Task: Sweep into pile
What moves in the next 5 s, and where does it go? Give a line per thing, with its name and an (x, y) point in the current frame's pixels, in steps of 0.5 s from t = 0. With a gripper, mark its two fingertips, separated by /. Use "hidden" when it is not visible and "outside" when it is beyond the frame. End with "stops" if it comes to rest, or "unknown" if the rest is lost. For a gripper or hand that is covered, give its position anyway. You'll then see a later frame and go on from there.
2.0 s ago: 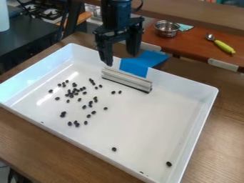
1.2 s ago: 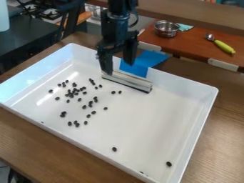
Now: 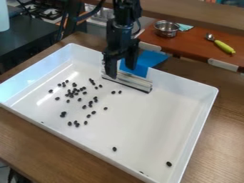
silver metal sweeper bar: (127, 80) (126, 81) (124, 84) (117, 96) (95, 114) (75, 120) (91, 94) (104, 70) (105, 74) (90, 88) (69, 101)
group of black beans: (81, 99) (81, 99) (81, 99) (80, 100) (74, 103) (63, 106) (63, 106) (63, 106) (63, 106) (61, 107) (53, 112)
black robot gripper: (114, 79)/(132, 70) (114, 81)/(128, 74) (116, 82)/(125, 76) (106, 93)/(117, 88) (83, 111)/(95, 104) (62, 117)/(75, 110) (79, 91)/(89, 85) (95, 69)/(103, 63) (97, 73)/(105, 68) (80, 87)/(89, 81) (55, 103)/(66, 94)

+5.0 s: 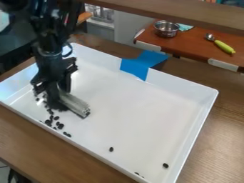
silver metal sweeper bar: (69, 101) (53, 108) (68, 73) (75, 67) (71, 81) (63, 94) (56, 111) (63, 103) (79, 76) (72, 90) (68, 103)
group of black beans: (53, 112) (46, 116) (47, 116) (48, 116) (47, 116) (46, 117) (45, 119) stops
black robot gripper: (55, 103)/(66, 94) (38, 107)/(50, 99) (54, 74)/(64, 66) (64, 68)/(73, 61) (60, 81)/(69, 75) (53, 95)/(62, 88) (44, 111)/(54, 103) (51, 103)/(60, 95) (67, 76)/(75, 69) (61, 90)/(70, 84) (55, 102)/(64, 95)

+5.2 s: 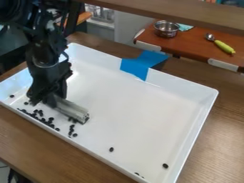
silver metal sweeper bar: (66, 108) (74, 109) (97, 91) (131, 90) (162, 110) (168, 125) (162, 139) (151, 141) (139, 143) (130, 136) (121, 121)
white plastic tray: (109, 109) (109, 109) (109, 109) (109, 109) (109, 109) (110, 109) (110, 109) (110, 107) (110, 105) (110, 101) (109, 94)
group of black beans: (45, 120) (45, 121) (45, 121) (45, 121) (45, 121) (46, 121) (46, 121) (47, 116) (48, 112) (49, 103) (50, 91)
black bean: (111, 149) (111, 149) (111, 149) (111, 149) (111, 149) (112, 150) (112, 150) (111, 146) (110, 143) (103, 135) (93, 124)
black bean: (165, 166) (165, 166) (165, 166) (165, 166) (165, 166) (166, 166) (166, 166) (151, 163) (135, 161) (119, 153) (103, 142)
black robot gripper: (53, 107)/(62, 100) (59, 108)/(69, 100) (83, 91)/(92, 83) (121, 88)/(130, 81) (151, 105)/(162, 99) (155, 117)/(167, 112) (149, 130)/(163, 125) (139, 131)/(154, 128) (129, 133)/(144, 131) (120, 126)/(135, 125) (111, 113)/(125, 112)

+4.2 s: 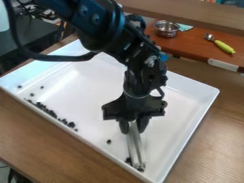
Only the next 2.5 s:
silver metal sweeper bar: (135, 144) (126, 130) (117, 115) (109, 102) (109, 70) (123, 62)
white plastic tray: (110, 105) (110, 98) (109, 92) (108, 86) stops
group of black beans: (48, 110) (50, 98) (51, 87) (52, 76) stops
black bean: (109, 142) (99, 131) (89, 120) (78, 109) (75, 108) (75, 108)
black bean: (128, 160) (113, 149) (97, 138) (81, 127) (79, 125) (77, 125)
black robot gripper: (125, 134)/(141, 133) (116, 121)/(131, 119) (108, 108)/(122, 106) (100, 96)/(113, 94) (97, 68)/(108, 62) (113, 61)/(123, 55)

